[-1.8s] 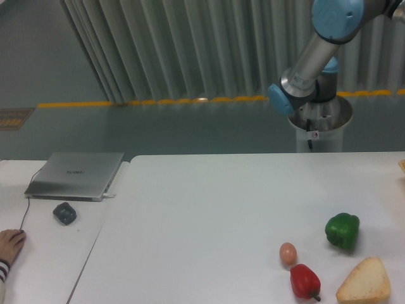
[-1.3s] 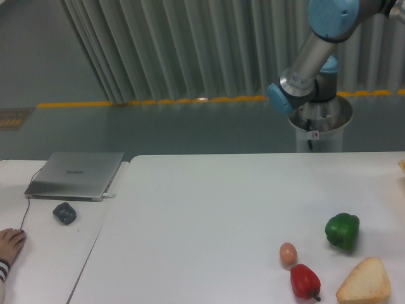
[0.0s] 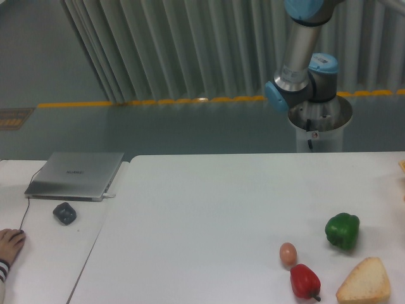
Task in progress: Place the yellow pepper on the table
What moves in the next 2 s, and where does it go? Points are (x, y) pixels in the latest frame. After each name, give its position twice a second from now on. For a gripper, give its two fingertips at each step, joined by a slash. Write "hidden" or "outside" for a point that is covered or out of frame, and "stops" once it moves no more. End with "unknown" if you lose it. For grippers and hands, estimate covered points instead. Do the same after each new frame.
yellow bell pepper: hidden (399, 208) (395, 212) (389, 217) (385, 220)
gripper: outside outside/(398, 194) (404, 214)/(394, 200) (397, 218)/(386, 203) (404, 223)/(383, 195)

